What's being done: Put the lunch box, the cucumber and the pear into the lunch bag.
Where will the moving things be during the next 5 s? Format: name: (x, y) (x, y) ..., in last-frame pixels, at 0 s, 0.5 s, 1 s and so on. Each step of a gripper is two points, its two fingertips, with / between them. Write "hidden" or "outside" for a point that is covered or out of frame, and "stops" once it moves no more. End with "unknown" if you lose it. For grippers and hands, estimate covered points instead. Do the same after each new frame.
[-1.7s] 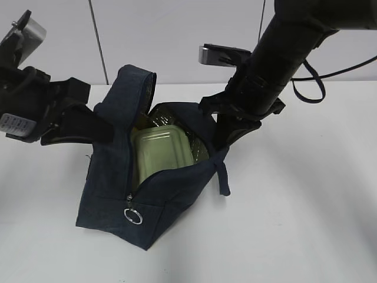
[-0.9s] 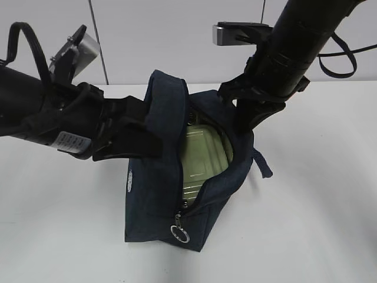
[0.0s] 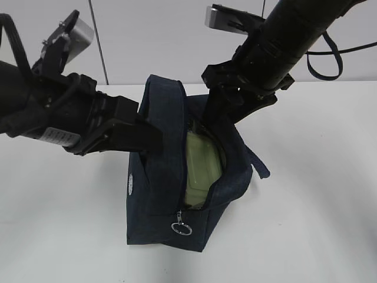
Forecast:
robot's left gripper: (150, 144)/(161, 142) (131, 166)/(145, 169) (124, 187)/(136, 192) (101, 249)/(110, 255) (94, 183)/(104, 188) (102, 165)/(112, 166) (100, 156)/(110, 155) (94, 168)/(104, 173) (95, 181)/(104, 189) (94, 182)/(104, 190) (104, 176)/(113, 187)
robot's right gripper: (207, 121)/(227, 119) (217, 109)/(239, 106) (242, 96)/(266, 92) (265, 142)/(286, 132) (262, 212)/(280, 196) (264, 201)/(281, 183) (318, 208)/(340, 192) (309, 199)/(333, 184) (305, 168)/(329, 155) (300, 171)/(323, 161) (263, 208)/(281, 193)

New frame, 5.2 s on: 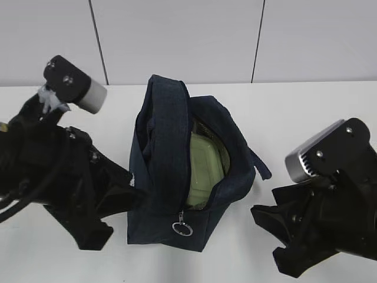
robot's left gripper: (133, 186)/(142, 199) (158, 171)/(170, 183) (163, 181)/(173, 190) (171, 182)/(171, 182) (171, 181)/(172, 181) (171, 178)/(172, 178) stops
robot's right gripper: (256, 216)/(273, 200) (253, 229)/(270, 211) (253, 224)/(270, 207) (242, 250)/(257, 228) (214, 252)/(229, 229) (188, 255)/(203, 232) (187, 249)/(199, 233) (191, 242)/(204, 229) (188, 243)/(199, 230) (187, 238)/(199, 226) (190, 236)/(197, 229)

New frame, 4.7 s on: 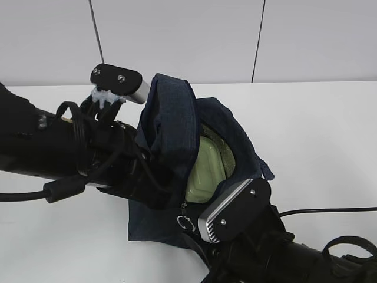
dark blue lunch bag: (189, 163) (189, 163) (189, 163) (189, 163) (189, 163) (189, 163) (189, 163) (187, 163) (183, 163) (184, 165) (183, 168)
green lunch box: (199, 170) (199, 170) (199, 170) (199, 170) (199, 170) (199, 170) (199, 170) (196, 169) (192, 168) (194, 169) (194, 171)
robot's left gripper: (172, 177)/(172, 177) (172, 177)/(172, 177) (172, 177)/(172, 177) (172, 177)/(172, 177) (172, 177)/(172, 177) (172, 177)/(172, 177) (172, 176)/(172, 177) (172, 176)/(172, 177) (173, 178)/(173, 178) (173, 187)/(173, 187) (172, 195)/(172, 195)
robot's right gripper: (188, 238)/(199, 226) (190, 237)/(197, 230) (189, 238)/(195, 231) (186, 240)/(193, 234) (187, 231)/(190, 228) (187, 231)/(187, 231) (184, 224)/(184, 224) (190, 213)/(190, 213) (196, 201)/(196, 201) (204, 183)/(204, 183) (203, 161)/(203, 161)

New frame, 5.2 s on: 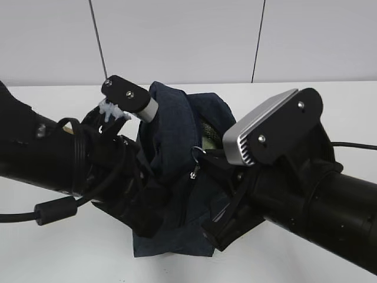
dark blue lunch bag: (181, 169) (181, 174) (180, 178) (180, 180) (179, 182) (179, 183) (177, 186) (177, 186) (175, 188) (173, 189) (169, 190)
robot's left gripper: (168, 201)/(168, 201) (158, 217)/(158, 218) (157, 226)/(157, 226) (156, 229)/(156, 230) (155, 231)/(155, 231) (155, 232)/(155, 232) (154, 236)/(154, 236) (154, 236)/(154, 236) (153, 240)/(153, 240) (144, 247)/(144, 247) (135, 247)/(135, 247)
robot's right gripper: (205, 160)/(205, 160) (206, 142)/(206, 142) (203, 122)/(203, 122) (200, 111)/(200, 111) (187, 103)/(187, 103) (195, 98)/(195, 98) (179, 100)/(179, 100) (183, 90)/(183, 90) (171, 88)/(171, 88) (176, 78)/(176, 78) (188, 87)/(188, 87)

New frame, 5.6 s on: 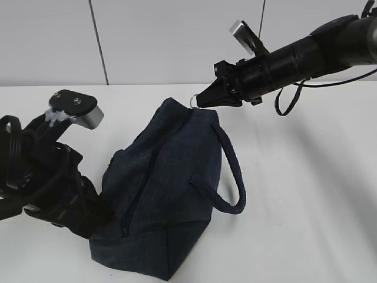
dark blue lunch bag: (163, 192) (163, 190) (163, 190) (163, 190) (162, 190) (159, 187) (155, 185) (150, 181) (144, 175) (144, 176) (132, 172)
robot's left gripper: (109, 219)/(109, 219) (105, 217)/(119, 227) (126, 127)/(144, 132) (146, 108)/(164, 108) (159, 106)/(171, 106) (166, 108)/(167, 108) (165, 102)/(166, 102) (162, 93)/(163, 93) (162, 92)/(163, 92) (162, 100)/(165, 101) (146, 94)/(168, 99)
robot's right gripper: (201, 101)/(201, 101) (195, 88)/(195, 88) (194, 87)/(194, 87) (194, 87)/(194, 87) (194, 87)/(194, 87) (195, 91)/(195, 91) (196, 106)/(196, 106) (199, 118)/(199, 118) (200, 118)/(200, 118) (190, 98)/(201, 107) (207, 77)/(221, 81)

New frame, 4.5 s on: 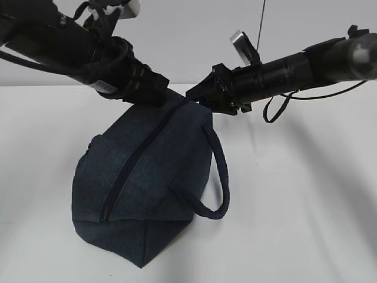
dark blue lunch bag: (144, 176) (132, 172) (119, 168) (126, 168) (133, 169) stops
robot's left gripper: (161, 100)/(165, 101) (146, 93)/(168, 98) (94, 81)/(117, 84) (85, 87)/(108, 87) (70, 62)/(95, 64) outside/(22, 94) outside outside outside stops
robot's right gripper: (190, 96)/(201, 106) (209, 77)/(223, 80) (273, 93)/(293, 88) (301, 79)/(324, 73) (303, 84)/(326, 80) (333, 83)/(356, 76) outside outside outside stops

